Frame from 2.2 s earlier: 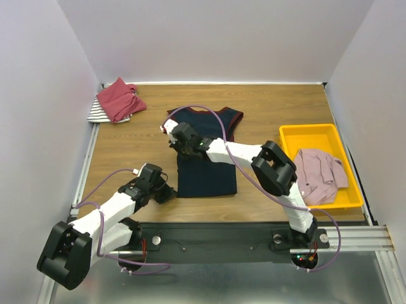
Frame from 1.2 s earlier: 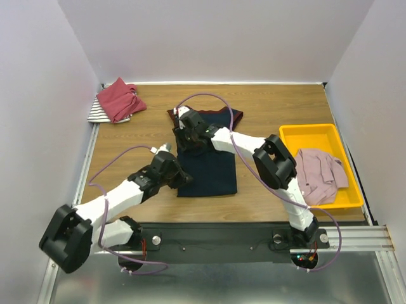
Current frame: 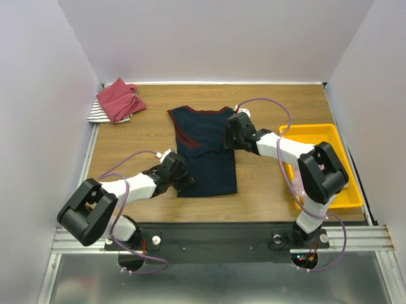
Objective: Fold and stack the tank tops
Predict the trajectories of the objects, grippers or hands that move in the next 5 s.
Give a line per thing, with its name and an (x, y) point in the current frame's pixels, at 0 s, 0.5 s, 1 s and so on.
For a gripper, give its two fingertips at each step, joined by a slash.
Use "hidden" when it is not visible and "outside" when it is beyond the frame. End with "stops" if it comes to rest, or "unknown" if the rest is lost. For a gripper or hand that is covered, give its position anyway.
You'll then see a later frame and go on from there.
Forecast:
robot's left gripper: (194, 182)/(194, 182) (194, 182)/(194, 182) (194, 182)/(194, 182) (194, 182)/(194, 182) (184, 158)/(187, 156) (190, 154)/(191, 154) (185, 148)/(191, 144) (176, 182)/(183, 177) (175, 198)/(182, 193) (180, 197)/(187, 192) (186, 193)/(186, 193)
robot's right gripper: (226, 143)/(237, 143) (226, 148)/(232, 148) (232, 138)/(232, 138) (234, 141)/(242, 141) (229, 136)/(244, 136) (231, 170)/(245, 171) (229, 183)/(243, 185) (230, 190)/(243, 193) (227, 189)/(238, 192) (232, 188)/(235, 189) (236, 190)/(236, 190)

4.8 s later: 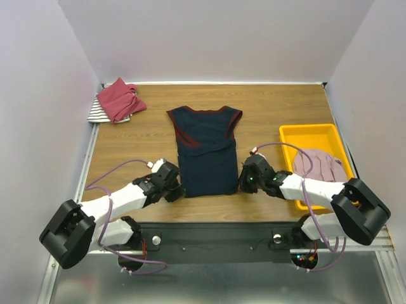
navy tank top with number 23: (207, 151) (216, 167) (216, 167) (215, 155) (217, 137) (217, 129) (216, 130) (209, 141) (192, 156) (193, 155) (203, 155)
robot's left gripper: (185, 194)/(185, 194) (191, 203)/(191, 203) (190, 192)/(190, 192) (188, 138)/(188, 138) (198, 109)/(198, 109) (193, 103)/(197, 98) (202, 111)/(203, 109) (196, 137)/(198, 135) (194, 129)/(198, 127) (182, 137)/(186, 133) (176, 153)/(181, 147)
robot's right gripper: (235, 187)/(235, 187) (233, 207)/(233, 207) (229, 198)/(229, 198) (239, 151)/(239, 151) (244, 128)/(244, 128) (239, 111)/(253, 117) (232, 132)/(246, 134) (214, 161)/(226, 161) (205, 149)/(223, 149) (209, 151)/(224, 145) (223, 156)/(238, 156)

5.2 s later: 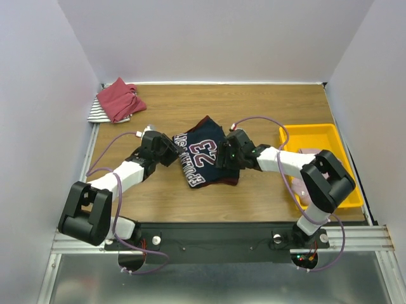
navy tank top with number 23: (207, 155) (206, 156) (207, 156) (208, 155) (210, 155) (197, 144) (170, 122) (154, 111) (136, 104) (124, 100) (119, 101)
robot's left gripper: (178, 156)/(184, 150) (178, 164)/(185, 157) (179, 166)/(186, 159) (182, 161)/(189, 154) (188, 154)/(190, 152) (178, 143)/(181, 142) (145, 107)/(147, 106) (133, 89)/(136, 88) (121, 80)/(124, 79) (91, 87)/(97, 83) (94, 89)/(110, 77)
robot's right gripper: (215, 165)/(230, 166) (212, 155)/(227, 157) (190, 164)/(202, 161) (191, 167)/(201, 165) (192, 165)/(203, 164) (195, 148)/(211, 146) (205, 149)/(222, 148) (206, 151)/(223, 148) stops

